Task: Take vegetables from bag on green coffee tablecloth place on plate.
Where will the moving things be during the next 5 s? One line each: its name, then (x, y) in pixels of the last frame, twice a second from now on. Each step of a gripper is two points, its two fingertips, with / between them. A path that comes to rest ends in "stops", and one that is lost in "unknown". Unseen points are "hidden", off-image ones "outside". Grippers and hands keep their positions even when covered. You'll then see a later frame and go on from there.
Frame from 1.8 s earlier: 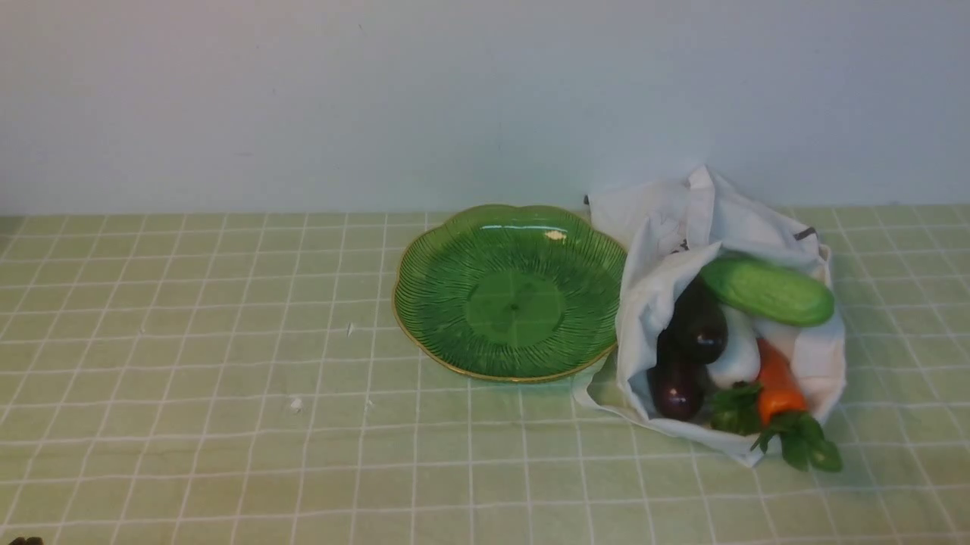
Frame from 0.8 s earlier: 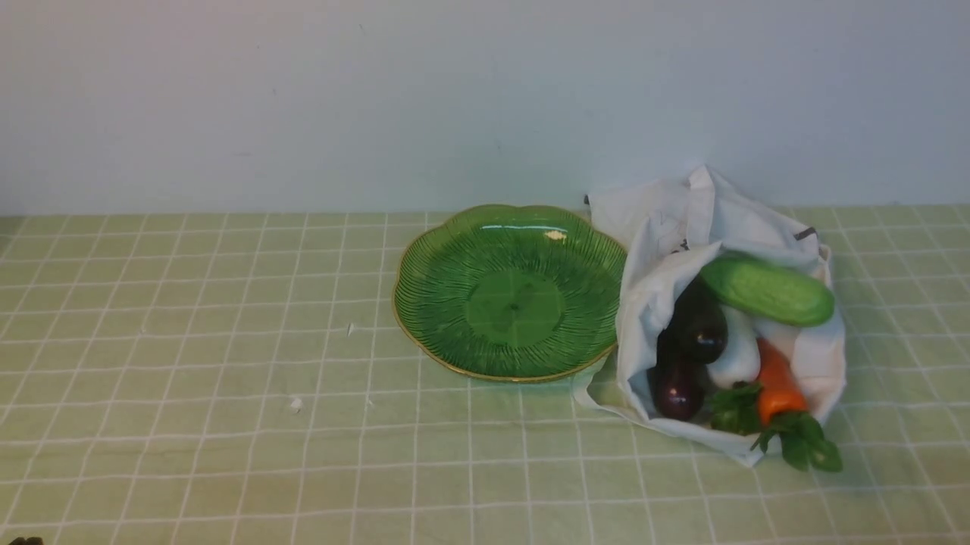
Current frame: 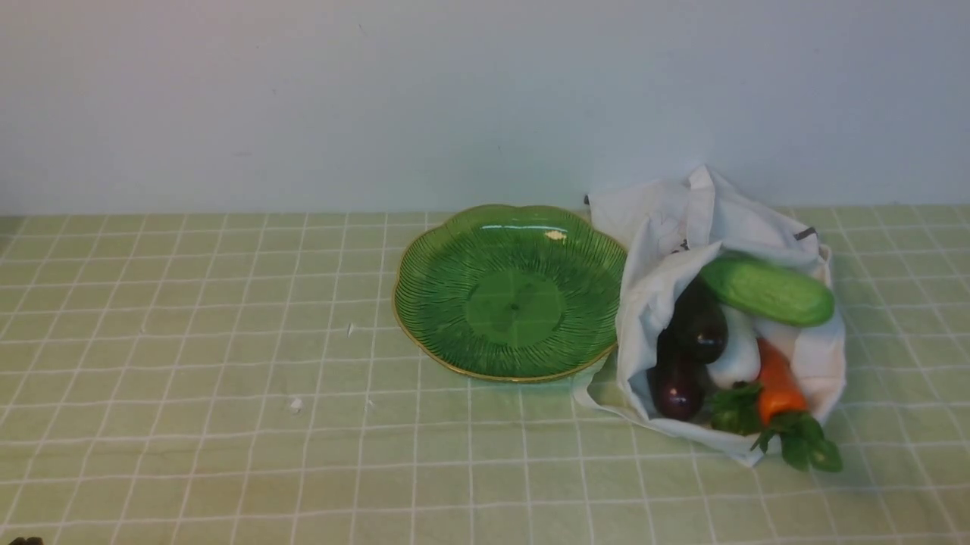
green cucumber: (767, 289) (767, 289) (767, 289) (764, 294) (760, 301) (756, 307) (754, 218) (584, 219) (476, 277) (489, 325) (496, 328)
dark purple eggplant: (696, 319) (696, 319) (696, 319) (698, 326) (701, 334) (703, 342) stops
robot's right gripper: outside outside (901, 395)/(908, 397) (798, 294)/(861, 290) (766, 316)/(827, 312) (784, 333)/(831, 330) (890, 312)/(953, 314) (565, 265)/(608, 259) (487, 283)/(527, 275) (479, 291)/(537, 276) (578, 57)/(600, 48)

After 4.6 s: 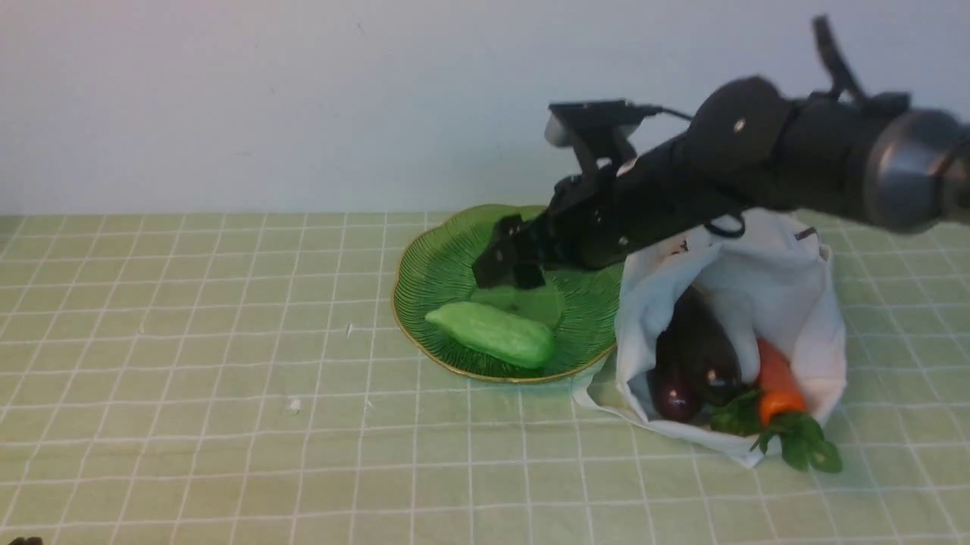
green cucumber: (493, 333) (497, 327) (502, 322) stops
robot's right gripper: (482, 277)/(538, 261) (644, 2)/outside outside outside (961, 404)/(961, 404) outside outside outside outside stops

